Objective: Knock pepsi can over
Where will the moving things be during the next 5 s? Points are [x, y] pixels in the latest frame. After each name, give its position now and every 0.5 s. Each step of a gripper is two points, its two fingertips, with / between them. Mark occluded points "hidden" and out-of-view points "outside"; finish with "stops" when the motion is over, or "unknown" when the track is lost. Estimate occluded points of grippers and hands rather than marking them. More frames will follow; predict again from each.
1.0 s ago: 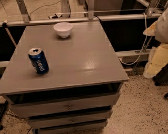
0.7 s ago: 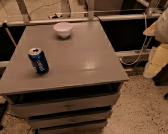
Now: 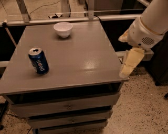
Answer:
robot gripper with yellow fingers: [123, 76]/[119, 40] [115, 76]/[113, 42] [108, 77]/[106, 44] [90, 72]/[90, 42] [73, 68]/[75, 39] [65, 69]/[68, 39] [58, 69]/[62, 40] [50, 70]/[54, 40] [39, 72]/[44, 42] [35, 74]/[39, 45] [32, 71]/[37, 50]

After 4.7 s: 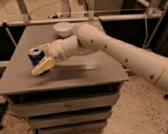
blue pepsi can: [39, 61] [39, 62] [43, 59] [50, 54] [51, 53] [50, 55] [48, 58] [47, 59] stops
robot gripper with yellow fingers: [33, 73]/[37, 47] [32, 70]/[37, 51] [38, 66]/[42, 49] [45, 63]/[48, 45] [48, 62]/[50, 46] [49, 64]/[51, 50] [48, 67]/[47, 53] [48, 69]/[46, 54] [47, 68]/[45, 54] [47, 69]/[45, 52] [51, 73]/[47, 47]

